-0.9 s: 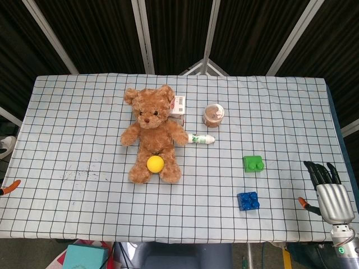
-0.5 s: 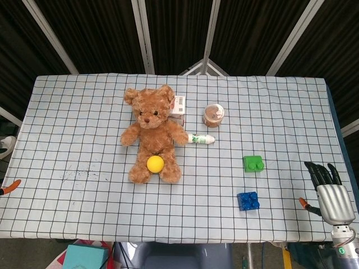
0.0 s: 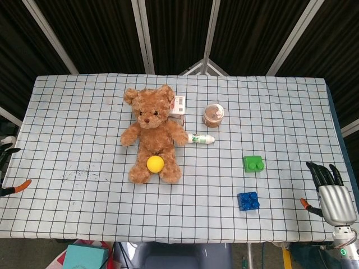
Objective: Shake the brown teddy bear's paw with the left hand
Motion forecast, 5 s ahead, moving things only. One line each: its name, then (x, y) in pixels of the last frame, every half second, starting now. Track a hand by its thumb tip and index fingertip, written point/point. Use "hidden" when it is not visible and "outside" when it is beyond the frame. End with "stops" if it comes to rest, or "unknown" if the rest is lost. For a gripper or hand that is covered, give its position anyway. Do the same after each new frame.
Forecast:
left robot hand: (31, 180)/(20, 149) (78, 171)/(72, 141) (110, 151)/(106, 127) (124, 142)/(121, 124) (128, 142)/(124, 128) (131, 143)/(127, 130) (134, 141)/(129, 128) (134, 139)/(129, 128) (132, 137)/(127, 127) (130, 137)/(125, 128) (135, 137)/(131, 127)

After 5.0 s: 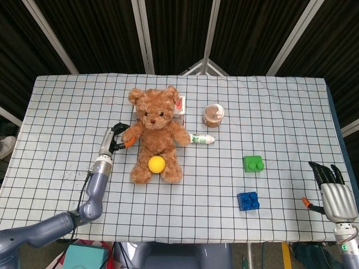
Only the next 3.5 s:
left robot hand: (135, 137)/(131, 127) (134, 137)/(129, 127) (135, 140)/(129, 130) (137, 139)/(131, 129) (137, 140)/(131, 128) (129, 146)/(123, 126) (87, 157)/(79, 136) (60, 168)/(49, 144)
right robot hand: (302, 198)/(309, 162) (303, 198)/(310, 161) (303, 198)/(309, 162) (302, 198)/(309, 162) (303, 198)/(309, 162) (302, 198)/(308, 162) (300, 199)/(306, 162) (297, 200)/(301, 163)

